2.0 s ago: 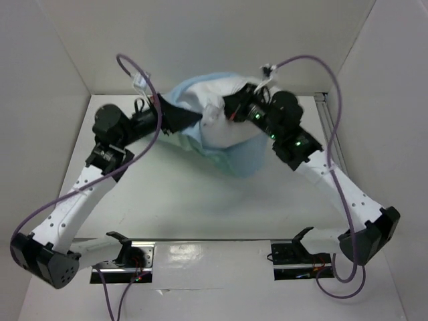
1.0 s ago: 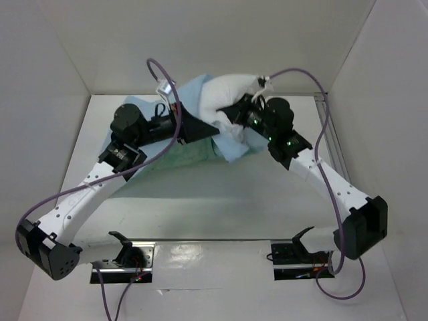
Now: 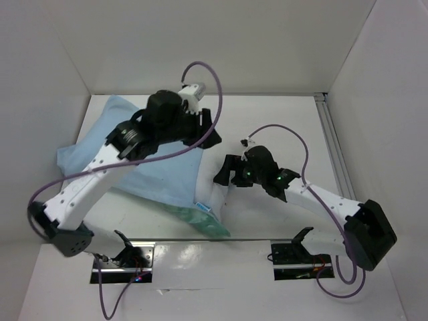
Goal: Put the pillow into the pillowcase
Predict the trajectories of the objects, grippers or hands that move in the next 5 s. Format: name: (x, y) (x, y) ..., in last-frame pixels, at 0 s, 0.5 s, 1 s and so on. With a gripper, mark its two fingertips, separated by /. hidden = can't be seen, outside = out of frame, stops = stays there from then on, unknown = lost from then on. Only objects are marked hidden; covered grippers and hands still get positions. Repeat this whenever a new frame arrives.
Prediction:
white pillow: (155, 159) (155, 159) (155, 159) (155, 159) (155, 159) (155, 154) (180, 140) (171, 137) (167, 134) stops
light blue pillowcase: (142, 160) (142, 160) (142, 160) (142, 160) (142, 160) (143, 157) (174, 145) (168, 140) (166, 137) (162, 136) (161, 136)
robot's left gripper: (210, 136)/(222, 139) (202, 132)/(216, 135) (196, 130)/(208, 134) (200, 134)/(211, 137) (197, 136)/(197, 136) (213, 128)/(213, 128) (232, 83)/(232, 83) (252, 132)/(252, 132) (233, 110)/(240, 107) (221, 114)/(234, 115) (224, 157)/(240, 168)
robot's right gripper: (214, 179)/(231, 180) (235, 167)/(248, 176) (229, 167)/(241, 177) (229, 163)/(242, 172) (227, 165)/(239, 174) (218, 153)/(218, 153) (221, 113)/(221, 113) (211, 156)/(211, 156) (209, 138)/(219, 143) (242, 146)/(260, 155) (264, 161)/(283, 173)

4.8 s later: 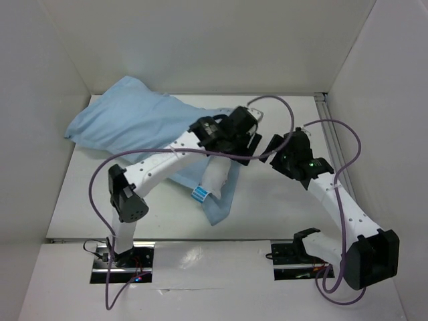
white pillow: (165, 134) (165, 134) (159, 129) (152, 125) (147, 120) stops
light blue pillowcase: (161, 136) (161, 136) (157, 135) (152, 133) (147, 131) (143, 125) (142, 124) (151, 128) (148, 128) stops
robot's left gripper: (230, 150)/(248, 159) (216, 152)/(229, 161) (216, 142)/(216, 142) (182, 98)/(182, 98) (191, 111)/(191, 111) (191, 104)/(191, 104) (188, 103)/(188, 103) (185, 110)/(185, 110) (187, 112)/(187, 112) (188, 112)/(188, 112) (184, 109)/(184, 109)
robot's right gripper: (261, 157)/(279, 168) (264, 170)/(283, 182) (261, 173)/(280, 183) (238, 134)/(253, 141) (200, 132)/(212, 136) (189, 135)/(202, 140) (199, 142)/(204, 144) (228, 143)/(229, 143) (210, 136)/(213, 137) (191, 136)/(204, 142) (204, 140)/(204, 140)

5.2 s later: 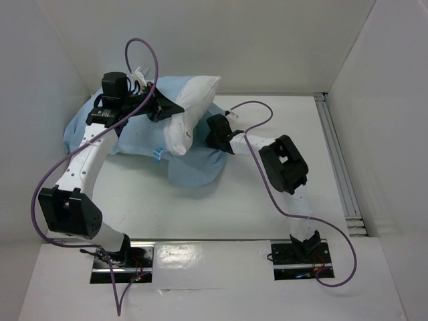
white pillow: (144, 117) (142, 120) (142, 119) (138, 120) (138, 119) (134, 116) (140, 120) (151, 124) (156, 128) stops
light blue pillowcase: (145, 127) (144, 130) (144, 130) (141, 129) (141, 129) (138, 126) (143, 129) (151, 134) (155, 136) stops
robot's left gripper: (183, 109)/(183, 109) (184, 119)/(184, 119) (184, 116)/(184, 116) (180, 119)/(180, 119) (180, 119)/(180, 119) (174, 116)/(174, 116) (178, 120)/(178, 120) (191, 125)/(191, 125) (202, 135)/(202, 135) (207, 137)/(207, 137) (206, 135)/(206, 135)
robot's right gripper: (210, 141)/(210, 141) (225, 121)/(225, 121) (194, 141)/(205, 145) (203, 139)/(203, 139) (205, 145)/(211, 147) (191, 145)/(192, 145) (207, 148)/(207, 148) (236, 144)/(236, 144) (245, 154)/(245, 154) (230, 144)/(243, 147) (224, 153)/(234, 154)

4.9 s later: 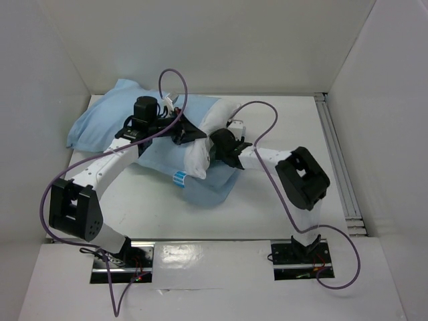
white pillow: (155, 130) (154, 130) (166, 128) (167, 129) (166, 129) (164, 129) (164, 129) (164, 128) (169, 130) (176, 133) (180, 135)
light blue pillowcase: (154, 137) (153, 137) (168, 134) (170, 135) (168, 135) (165, 136) (165, 136) (165, 136) (169, 137) (177, 138) (180, 138)
robot's left gripper: (207, 136)/(207, 136) (202, 134)/(202, 134) (202, 137)/(202, 137) (201, 142)/(201, 142) (202, 144)/(202, 144) (202, 145)/(202, 145) (202, 142)/(202, 142) (202, 142)/(202, 142) (201, 144)/(201, 144) (208, 124)/(222, 125) (232, 113)/(249, 119)
robot's right gripper: (222, 153)/(234, 154) (236, 150)/(236, 150) (255, 135)/(255, 135) (249, 143)/(249, 143) (244, 140)/(244, 140) (247, 142)/(254, 145) (229, 153)/(242, 158) (241, 148)/(241, 148) (247, 143)/(247, 143) (246, 133)/(246, 133) (246, 134)/(246, 134)

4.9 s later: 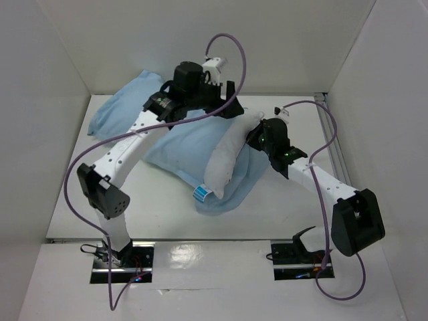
robot's left gripper: (228, 107)/(244, 111) (237, 117)/(248, 122) (235, 128)/(235, 128) (228, 140)/(228, 140) (230, 140)/(230, 140) (230, 142)/(230, 142) (230, 144)/(230, 144) (231, 150)/(231, 150) (223, 149)/(233, 152) (199, 144)/(218, 152) (185, 185)/(207, 195)
robot's right gripper: (246, 134)/(246, 134) (248, 135)/(248, 135) (260, 134)/(260, 134) (260, 128)/(260, 128) (255, 117)/(255, 117) (246, 112)/(246, 112) (240, 114)/(240, 114) (240, 134)/(240, 134) (250, 125)/(258, 130) (251, 141)/(266, 149) (249, 164)/(264, 172)

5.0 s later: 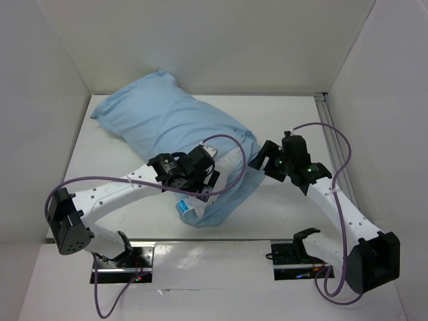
white pillow: (179, 141) (178, 131) (177, 122) (176, 121) stops
light blue pillowcase: (179, 143) (179, 136) (178, 127) (177, 126) (177, 126) (177, 125) stops
robot's left gripper: (185, 185)/(207, 195) (208, 164)/(208, 164) (209, 144)/(209, 144) (210, 143)/(210, 143) (209, 143)/(209, 143) (210, 142)/(210, 142) (210, 141)/(210, 141) (210, 141)/(210, 141) (213, 135)/(213, 135) (221, 140)/(221, 140) (222, 140)/(239, 136)
robot's right gripper: (249, 164)/(264, 172) (247, 169)/(257, 174) (235, 149)/(244, 155) (230, 142)/(237, 146) (229, 143)/(237, 146) (228, 142)/(236, 146) (234, 144)/(242, 149) (233, 144)/(241, 149) (233, 142)/(233, 142) (223, 144)/(223, 144) (230, 141)/(230, 141)

